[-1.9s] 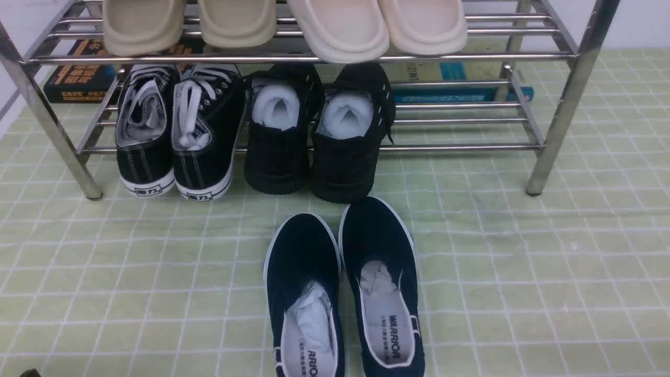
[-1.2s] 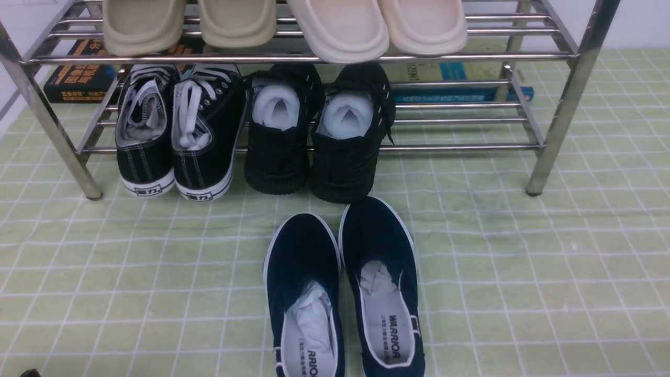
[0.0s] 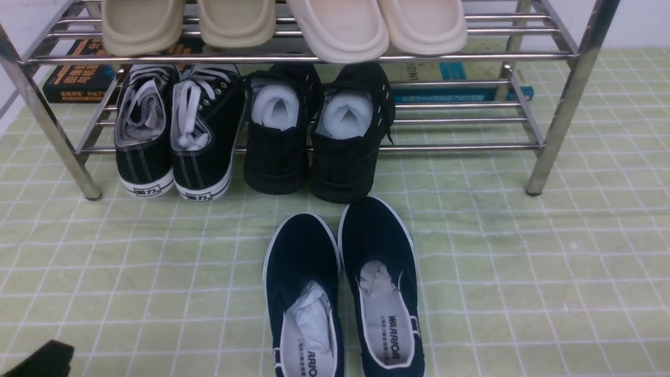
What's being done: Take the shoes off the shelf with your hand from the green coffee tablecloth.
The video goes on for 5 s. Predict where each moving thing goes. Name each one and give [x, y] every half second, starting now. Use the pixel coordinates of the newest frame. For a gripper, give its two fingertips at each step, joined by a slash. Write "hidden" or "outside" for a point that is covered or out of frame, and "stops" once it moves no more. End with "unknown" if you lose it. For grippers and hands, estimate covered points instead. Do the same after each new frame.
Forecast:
black canvas sneaker with white laces: [148, 129] [148, 129] [148, 129] [148, 129] [148, 129] [144, 130] [114, 150] [59, 227] [94, 274] [87, 283] [80, 288]
robot's left gripper: [53, 370]/[55, 353] outside [0, 169]/[36, 156] [69, 146]/[105, 131] [101, 145]/[132, 129] [121, 146]/[134, 139] [72, 139]/[74, 138] [0, 262]/[3, 262] [65, 320]/[67, 319] [27, 306]/[30, 305] [27, 317]/[32, 316]

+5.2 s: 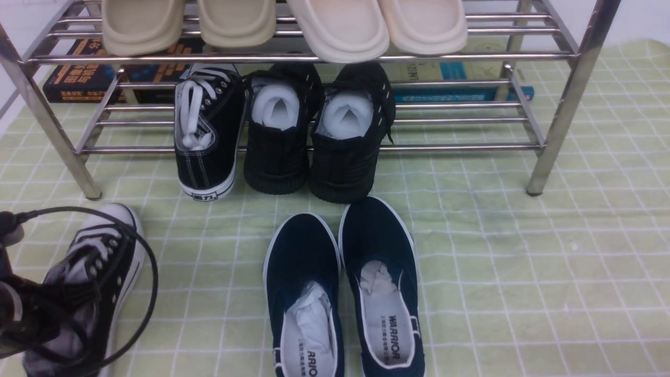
black canvas sneaker with white laces: [209, 130] [209, 130] [209, 130] [209, 130] [206, 132] [182, 148] [148, 203] [195, 276] [169, 290] [177, 294] [177, 294]
robot's left gripper: [36, 325]/[48, 321] outside [108, 144]/[112, 141] [141, 146]/[179, 123] [171, 155]/[187, 143] [152, 156]/[153, 155] [97, 221]/[98, 221] [147, 274]/[148, 274] [131, 303]/[133, 303] [122, 304]/[147, 295] [10, 306]/[10, 306]

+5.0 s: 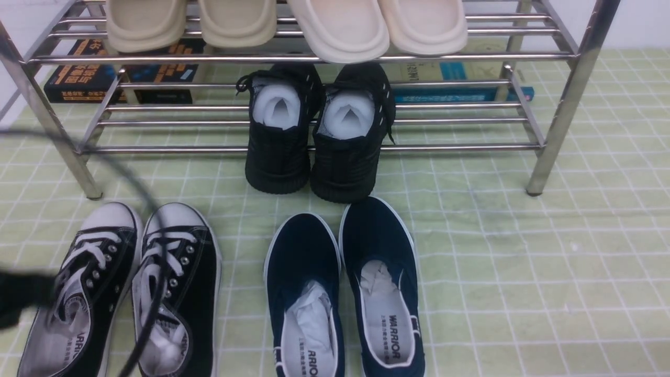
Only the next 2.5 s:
robot's left gripper: [10, 306]/[10, 306] [38, 328]/[38, 328] [33, 327]/[34, 326] [49, 364]/[52, 364] outside outside

